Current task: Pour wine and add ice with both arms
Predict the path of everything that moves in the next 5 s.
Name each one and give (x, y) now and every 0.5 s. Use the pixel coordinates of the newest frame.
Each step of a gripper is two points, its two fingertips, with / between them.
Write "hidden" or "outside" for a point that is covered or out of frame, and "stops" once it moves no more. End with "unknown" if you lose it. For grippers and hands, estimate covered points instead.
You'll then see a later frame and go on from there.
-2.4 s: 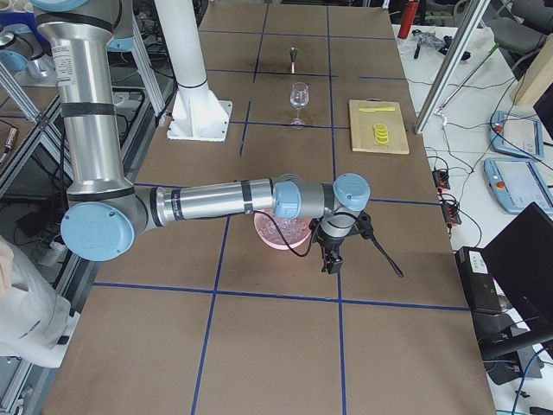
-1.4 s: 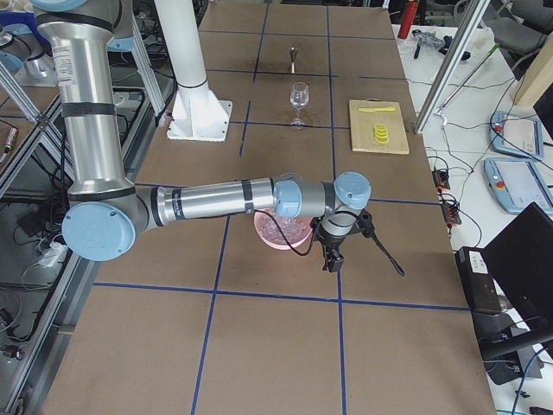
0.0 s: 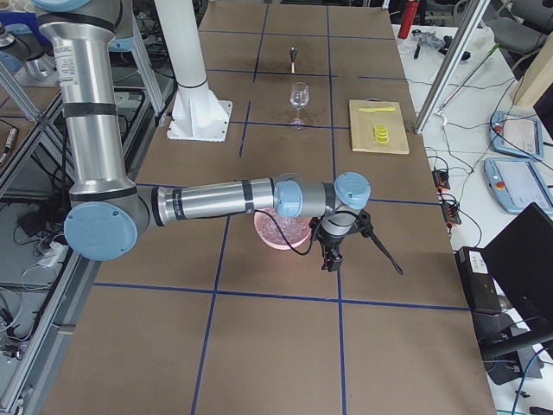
robot's left gripper: outside/(305, 3) outside/(304, 2) (302, 6)/(294, 9) (299, 17)/(293, 21) (296, 27)/(293, 32) (289, 38)/(286, 44) (285, 42)/(282, 49) (282, 48)/(279, 56) (284, 52)/(282, 60) (285, 57)/(283, 65) (286, 58)/(284, 67)
robot's right gripper: (313, 241)/(325, 267) (308, 240)/(319, 264) (307, 241)/(320, 264) (310, 238)/(325, 260) (313, 234)/(328, 256) stops

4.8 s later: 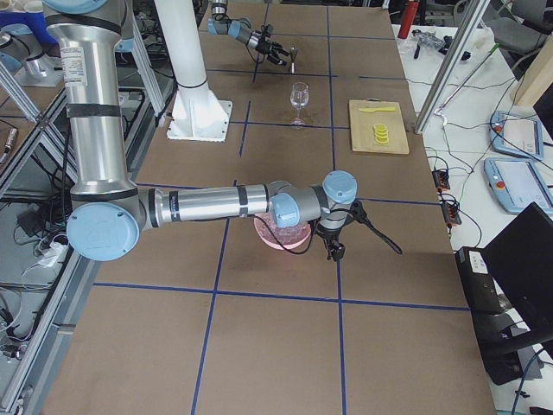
steel jigger: (293, 61) (293, 61) (293, 61) (293, 61) (293, 61) (293, 60) (296, 58) (302, 55) (306, 57) (308, 61) (309, 63)
robot's left gripper: (285, 58)/(283, 66) (287, 58)/(285, 67) (290, 59)/(289, 68) (292, 61)/(291, 68) (293, 63)/(292, 67) (294, 63)/(293, 66) (295, 62)/(295, 65) (304, 56)/(304, 58) (308, 60)/(308, 62) (311, 65)/(309, 68) (309, 73)/(306, 76)
robot's right gripper: (314, 235)/(329, 257) (314, 235)/(330, 257) (314, 234)/(330, 256) (314, 234)/(330, 256) (315, 234)/(330, 256) (315, 233)/(331, 255) (315, 233)/(332, 255) (317, 230)/(333, 251) (318, 225)/(335, 246) (323, 215)/(338, 236) (325, 214)/(336, 238)

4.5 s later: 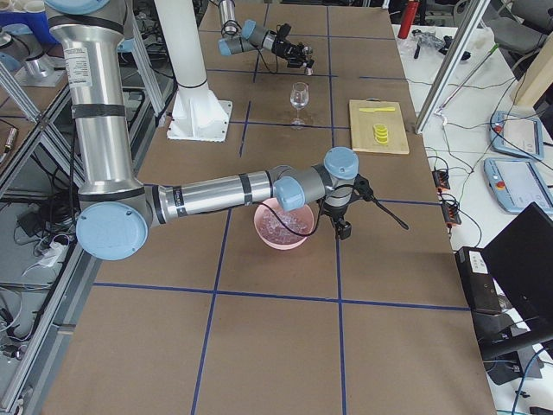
robot's right gripper: (323, 215)/(338, 236) (325, 214)/(336, 238) (325, 214)/(335, 238) (325, 215)/(334, 239) (325, 215)/(334, 239) (325, 215)/(334, 238) (325, 214)/(335, 237) (325, 213)/(335, 236) (326, 209)/(334, 232) (323, 206)/(329, 231) (323, 202)/(328, 226)

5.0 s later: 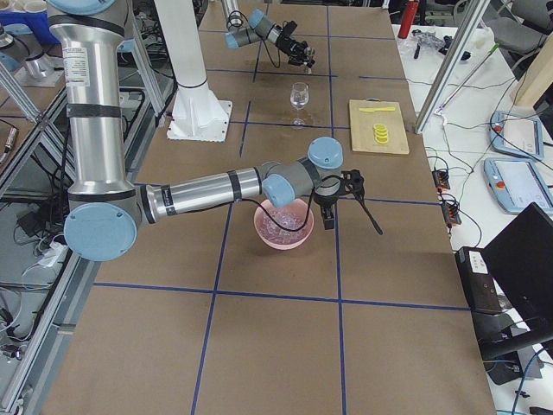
steel jigger: (309, 61) (304, 57) (300, 53) (295, 49) (294, 52) (293, 55) stops
robot's left gripper: (311, 65)/(309, 68) (305, 56)/(303, 58) (299, 53)/(298, 55) (295, 55)/(295, 56) (294, 58)/(294, 60) (294, 59)/(293, 61) (292, 60)/(292, 62) (292, 60)/(291, 63) (292, 59)/(290, 64) (289, 59)/(286, 65) (287, 57)/(283, 64)

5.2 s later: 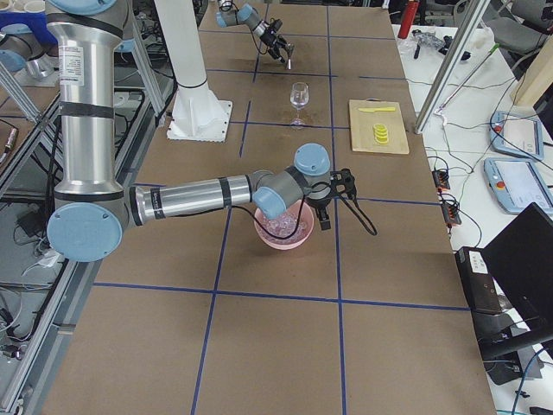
clear ice cube: (288, 229) (288, 229) (288, 229) (288, 229) (288, 229) (288, 229) (288, 229) (288, 229) (289, 224) (290, 215) (294, 169)
robot's left gripper: (287, 56)/(282, 64) (283, 54)/(277, 63) (282, 44)/(275, 52) (287, 36)/(280, 44) (297, 24)/(289, 31) (302, 15)/(296, 22) stops
robot's right gripper: (318, 201)/(325, 225) (317, 202)/(323, 226) (316, 201)/(322, 226) (312, 200)/(319, 224) (298, 199)/(303, 223) (285, 208)/(289, 230) (280, 209)/(285, 231) (283, 215)/(286, 229) (284, 217)/(286, 225) (288, 208)/(289, 213) (306, 171)/(308, 177)

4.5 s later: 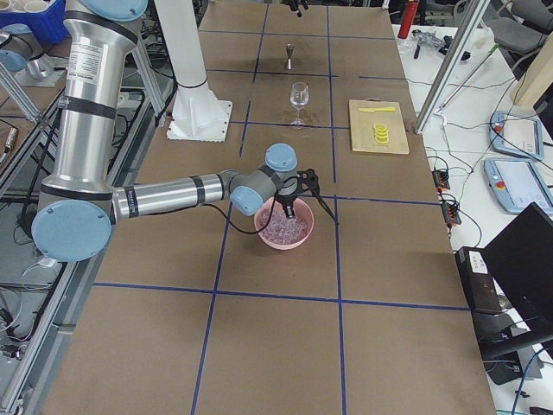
clear ice cube: (290, 216) (294, 170) (297, 124) (299, 90) (297, 87) (296, 89) (298, 99) stops
robot's left gripper: (303, 13)/(297, 20) (303, 13)/(297, 19) (302, 13)/(296, 20) (301, 14)/(295, 20) (304, 11)/(299, 17) (304, 10)/(300, 17) (304, 10)/(300, 17) (305, 10)/(300, 19) outside/(312, 5) outside outside/(304, 5)
robot's right gripper: (288, 208)/(289, 214) (306, 172)/(307, 178) (309, 113)/(309, 119) (303, 80)/(303, 85) (302, 80)/(301, 85) (296, 81)/(296, 86) (300, 75)/(298, 90) (319, 96)/(319, 116) (343, 145)/(349, 166) (356, 194)/(366, 218) (337, 226)/(349, 253)

